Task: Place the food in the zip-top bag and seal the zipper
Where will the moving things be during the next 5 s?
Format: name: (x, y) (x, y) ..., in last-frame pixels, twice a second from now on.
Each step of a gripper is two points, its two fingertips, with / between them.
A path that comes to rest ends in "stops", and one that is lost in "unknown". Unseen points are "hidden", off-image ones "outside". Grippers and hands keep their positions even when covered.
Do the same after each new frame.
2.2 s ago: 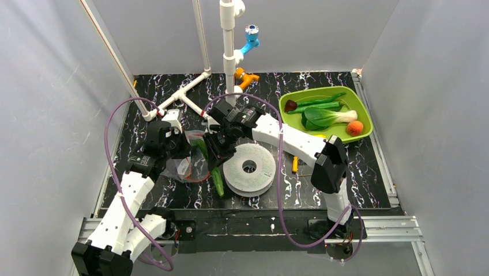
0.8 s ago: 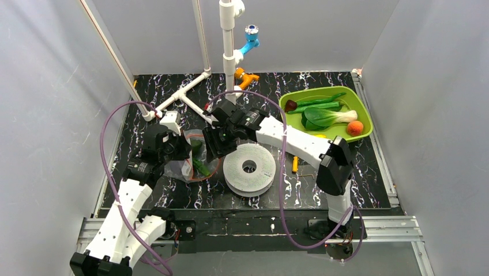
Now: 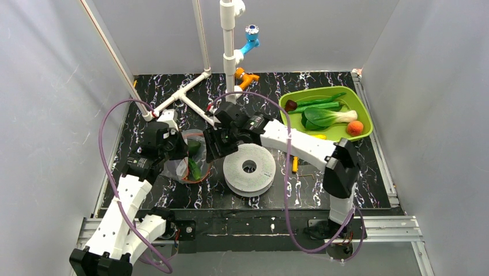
clear zip-top bag with orange zipper: (187, 157) (183, 155) (178, 152) (182, 161) stops
dark red fruit: (290, 105) (290, 105) (290, 105) (290, 105) (290, 105) (290, 105) (290, 105) (290, 106) (290, 107) (291, 108) (290, 119)
left gripper: (183, 156)/(186, 154) (178, 150)/(181, 148) (172, 151)/(175, 149) (180, 157)/(183, 155) stops
right gripper: (208, 161)/(218, 158) (199, 152)/(203, 151) (196, 148)/(202, 147) (222, 151)/(233, 151) (271, 137)/(282, 139) (295, 118)/(306, 123) (292, 107)/(303, 112) (288, 103)/(299, 109) (288, 104)/(296, 110) (289, 105)/(296, 110) (287, 116)/(294, 120)

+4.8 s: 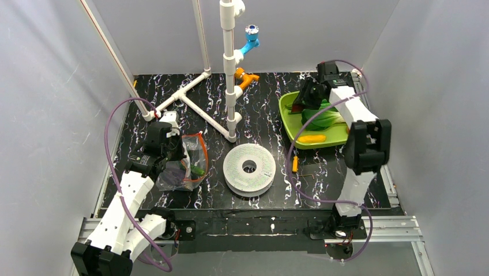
clear zip-top bag with orange zipper: (183, 162) (183, 162) (183, 162) (182, 162) (181, 162) (181, 162) (181, 162) (183, 161) (183, 137) (180, 143) (184, 147)
green cucumber: (193, 169) (193, 169) (195, 168) (193, 167) (192, 168) (192, 169) (192, 169) (193, 170) (187, 151) (187, 153) (192, 156)
dark red fruit: (296, 108) (276, 140) hidden hidden (189, 157) (189, 157) (189, 157) (189, 157) hidden (176, 145) (183, 144)
left gripper: (183, 159)/(186, 157) (183, 159)/(186, 157) (183, 158)/(186, 156) (182, 158)/(185, 156) (181, 158)/(184, 157) (181, 159)/(184, 157) (181, 159)/(184, 157) (182, 159)/(185, 157) (170, 149)/(172, 146) (171, 149)/(174, 146) (174, 155)/(177, 152)
right gripper: (293, 105)/(300, 110) (274, 137)/(280, 140) (212, 148)/(220, 152) (199, 152)/(207, 153) (194, 152)/(204, 152) (213, 148)/(224, 148) (212, 150)/(222, 151) (204, 161)/(210, 159) (194, 137)/(199, 138) stops

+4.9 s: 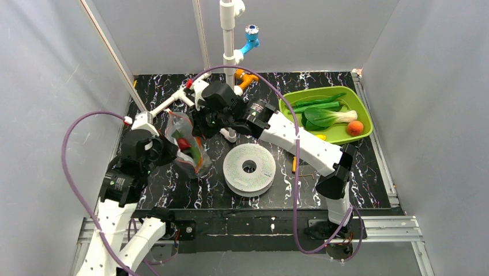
clear zip-top bag with orange zipper: (186, 146) (177, 152) (176, 151) (180, 145) (185, 147) (186, 148) stops
green cucumber: (193, 155) (187, 161) (185, 160) (188, 156) (194, 156) (196, 156) stops
left gripper: (174, 155)/(177, 152) (174, 155)/(177, 152) (174, 151)/(177, 149) (176, 147)/(179, 145) (181, 149)/(184, 147) (183, 148)/(186, 147) stops
right gripper: (194, 136)/(199, 137) (189, 140)/(196, 141) (234, 133)/(244, 135) (300, 118)/(312, 122) (313, 105)/(325, 111) (314, 102)/(326, 108) (315, 97)/(327, 103) (319, 94)/(329, 101) (323, 98)/(333, 107) (320, 104)/(330, 111) (316, 106)/(326, 113)

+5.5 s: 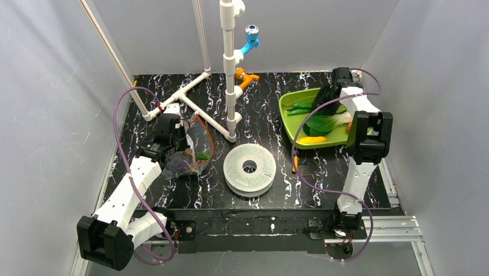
long dark green cucumber: (313, 109) (313, 108) (316, 108) (318, 110) (316, 106) (314, 104) (317, 110) (305, 127) (266, 141) (220, 150) (202, 153)
right gripper: (312, 108)/(322, 114) (312, 108)/(322, 115) (318, 108)/(327, 115) (323, 105)/(334, 115) (327, 105)/(334, 113) (328, 102)/(334, 109) (330, 104)/(335, 110) (306, 126)/(313, 131) (263, 146)/(272, 149) (221, 158)/(229, 159) (201, 159)/(210, 161)

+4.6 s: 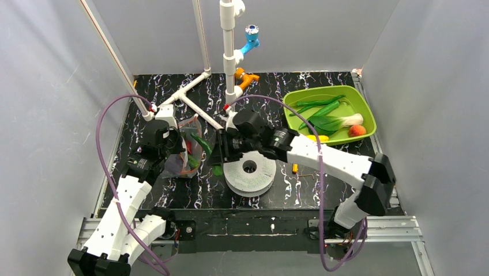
long dark green cucumber: (208, 152) (201, 154) (195, 157) stops
right gripper: (209, 161)/(218, 162) (199, 158)/(208, 160) (192, 155)/(203, 159) (223, 151)/(233, 152) (281, 134)/(290, 139) (296, 101)/(306, 108) (295, 100)/(305, 107) (293, 105)/(304, 112) (292, 109)/(304, 114) (295, 113)/(307, 118) (301, 109)/(312, 115)

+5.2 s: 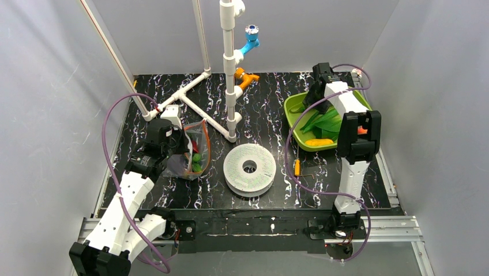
right gripper: (303, 105)/(313, 113) (301, 101)/(312, 109) (305, 108)/(315, 117) (305, 108)/(315, 117) (305, 103)/(315, 111) (308, 112)/(318, 121) (308, 115)/(318, 123) (306, 115)/(317, 120) (305, 115)/(316, 118) (304, 109)/(316, 114) (306, 105)/(316, 111)

